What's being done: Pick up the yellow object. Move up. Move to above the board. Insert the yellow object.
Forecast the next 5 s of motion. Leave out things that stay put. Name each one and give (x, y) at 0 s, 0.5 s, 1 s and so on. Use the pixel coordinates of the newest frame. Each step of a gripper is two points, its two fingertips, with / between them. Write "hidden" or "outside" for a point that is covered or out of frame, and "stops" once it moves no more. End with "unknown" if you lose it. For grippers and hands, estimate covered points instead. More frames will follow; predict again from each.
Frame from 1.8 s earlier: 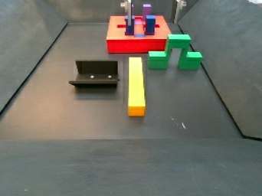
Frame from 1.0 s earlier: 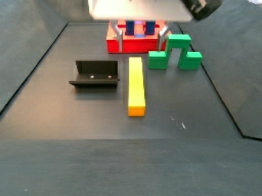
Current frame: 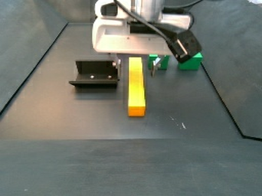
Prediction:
yellow rectangular bar: (136, 86) (136, 86) (136, 86) (137, 86) (142, 85) (143, 86) (144, 83) (149, 48) (155, 13) hidden hidden
gripper: (120, 75)/(150, 76) (122, 81)/(151, 83) (123, 85)/(152, 86) (124, 86)/(153, 87) (132, 85)/(145, 85) (134, 86)/(147, 86) (134, 83)/(147, 84) (136, 69)/(150, 70) (137, 13)/(156, 14) outside outside

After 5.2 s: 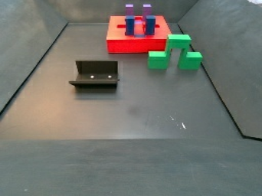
yellow rectangular bar: hidden hidden hidden hidden (138, 5) (141, 7) (143, 9) (142, 8) (142, 9) (141, 9) (140, 10)
gripper: outside outside outside outside (129, 3)/(140, 3) (134, 6)/(144, 6) (135, 9)/(145, 8) (134, 10)/(144, 9) (134, 10)/(144, 9) (132, 11)/(142, 11) (132, 12)/(142, 12)

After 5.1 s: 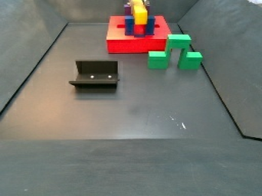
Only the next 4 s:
yellow rectangular bar: (140, 11) (140, 12) (140, 15) (139, 18) (139, 22) stops
gripper: (132, 12)/(142, 12) (132, 14)/(142, 14) (133, 15)/(142, 16) (133, 21)/(143, 21) (133, 24)/(142, 24) stops

